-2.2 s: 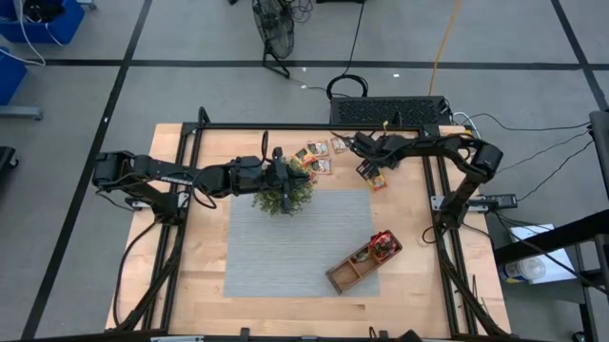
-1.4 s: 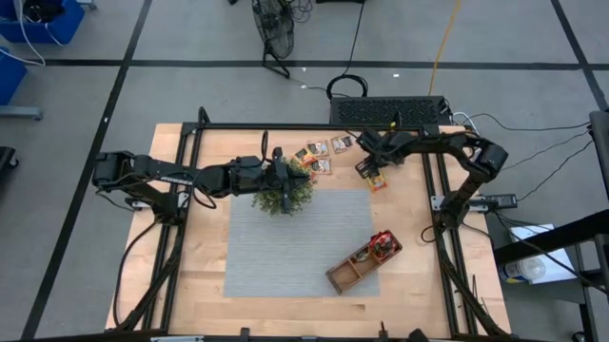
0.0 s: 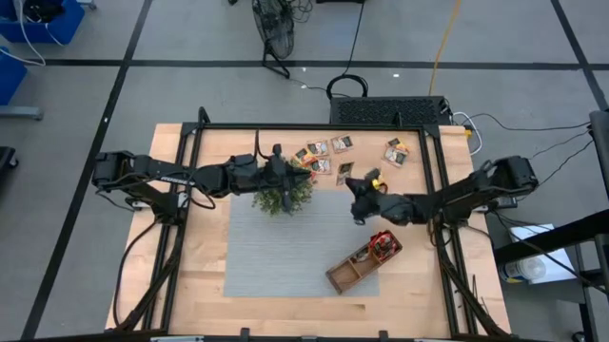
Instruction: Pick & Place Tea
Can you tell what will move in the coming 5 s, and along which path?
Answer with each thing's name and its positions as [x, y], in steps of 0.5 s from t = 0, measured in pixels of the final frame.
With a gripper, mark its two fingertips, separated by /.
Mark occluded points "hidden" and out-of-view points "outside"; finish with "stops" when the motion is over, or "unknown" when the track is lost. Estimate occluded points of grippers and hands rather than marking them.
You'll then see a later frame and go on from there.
gray tea packet: [344, 173] [343, 176] [342, 179] [341, 181] [340, 177] [338, 194] [342, 235] [350, 251] [359, 267] [361, 264] [363, 261]
robot's left gripper: [312, 171]/[313, 174] [321, 166]/[323, 171] [343, 169]/[350, 184] [344, 168]/[349, 178] [347, 177]/[347, 177] [342, 184]/[342, 184] [353, 239]/[353, 239] [360, 260]/[360, 260] [369, 267]/[369, 267] stops
robot's right gripper: [345, 178]/[345, 178] [343, 182]/[343, 182] [342, 187]/[342, 187] [342, 188]/[342, 188] [343, 188]/[343, 188] [346, 187]/[347, 185] [383, 164]/[383, 164] [385, 172]/[385, 172] [381, 185]/[381, 185] stops

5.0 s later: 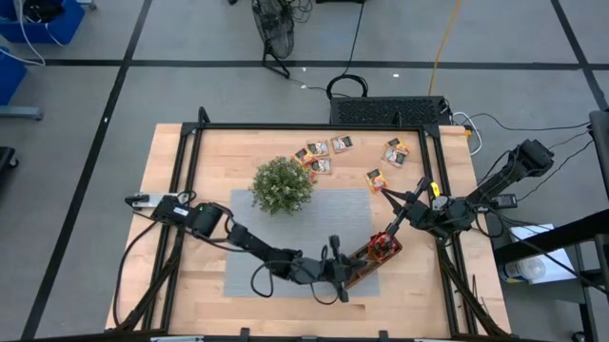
robot's left gripper: [368, 263]/[368, 263] [368, 262]/[368, 262] [367, 261]/[368, 264] [367, 257]/[369, 265] [348, 253]/[352, 262] [334, 234]/[339, 242] [335, 228]/[340, 235] stops
robot's right gripper: [381, 189]/[381, 189] [381, 189]/[381, 189] [381, 189]/[381, 189] [381, 189]/[381, 189] [375, 213]/[375, 213] [368, 272]/[368, 272] [368, 264]/[368, 264] [366, 254]/[366, 254] [368, 262]/[368, 262] [356, 261]/[356, 261] [356, 261]/[356, 261]

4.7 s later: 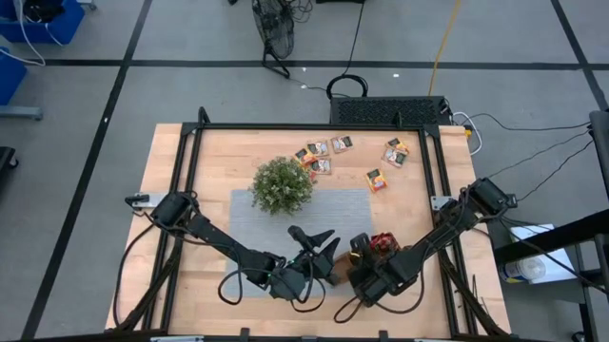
robot's left gripper: [334, 228]/[340, 235] [334, 228]/[340, 235] [346, 240]/[349, 248] [330, 213]/[332, 222] [315, 204]/[317, 212] stops
robot's right gripper: [355, 258]/[355, 258] [356, 262]/[356, 262] [375, 217]/[375, 217] [392, 158]/[401, 152] [397, 156]/[407, 154] [396, 160]/[405, 160] [393, 158]/[402, 160] [393, 156]/[402, 159] [395, 157]/[400, 159] [398, 158]/[398, 158] [396, 153]/[397, 153]

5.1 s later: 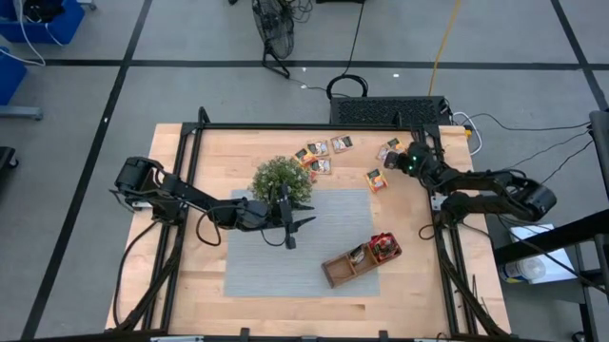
gray tea packet: [386, 153] hidden hidden hidden [395, 158] [395, 158] [402, 159] [403, 159] [404, 159] hidden hidden
robot's right gripper: [394, 155]/[394, 155] [356, 150]/[356, 150] [373, 149]/[381, 142] [375, 159]/[388, 154] [394, 154]/[407, 150] [384, 150]/[396, 148] [391, 160]/[403, 157] [394, 158]/[404, 154] [396, 162]/[404, 160] [398, 162]/[398, 162] [388, 158]/[388, 158]

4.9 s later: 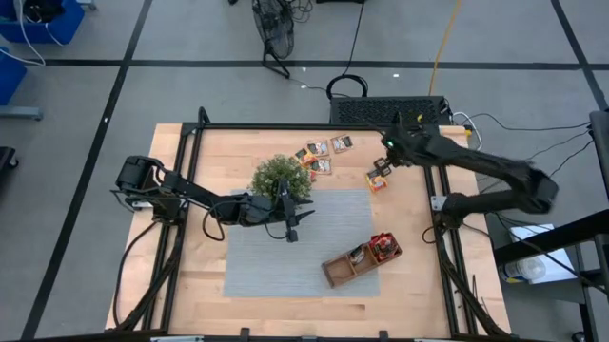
gray tea packet: hidden [363, 218] [355, 241] [354, 258] [358, 256] [359, 254] [359, 254] [359, 254] [359, 254] hidden hidden
robot's left gripper: [314, 201]/[316, 209] [314, 201]/[316, 209] [314, 201]/[316, 209] [314, 201]/[316, 209] [314, 201]/[316, 209] [314, 201]/[316, 209] [315, 201]/[317, 209] [333, 197]/[334, 205] [357, 222]/[358, 230] [363, 249]/[363, 250] [366, 259]/[366, 259]
robot's right gripper: [391, 155]/[391, 155] [368, 198]/[368, 198] [353, 258]/[353, 258] [350, 272]/[350, 272] [355, 268]/[355, 268] [354, 267]/[353, 259] [351, 271]/[351, 262] [374, 214]/[376, 209] [400, 175]/[403, 170] [396, 181]/[398, 177] [395, 181]/[398, 177]

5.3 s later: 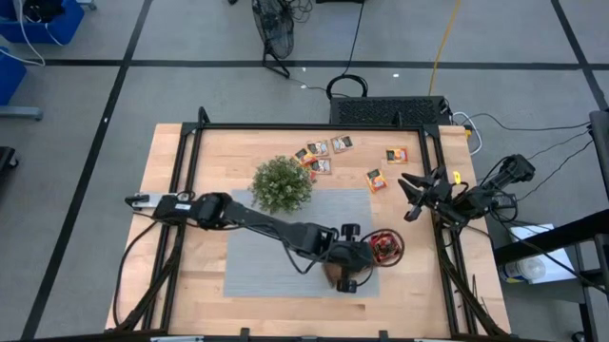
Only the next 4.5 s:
wooden tea organizer box: [362, 260] [362, 260] [360, 259] [356, 257] [353, 255] [351, 255] [351, 255] [351, 255] [349, 252] [346, 248]
robot's left gripper: [366, 260]/[366, 260] [364, 265]/[364, 265] [360, 263]/[360, 263] [354, 256]/[354, 256] [344, 251]/[344, 251] [348, 257]/[348, 257] [352, 259]/[352, 259] [351, 264]/[351, 264] [348, 256]/[348, 256] [345, 250]/[345, 250]

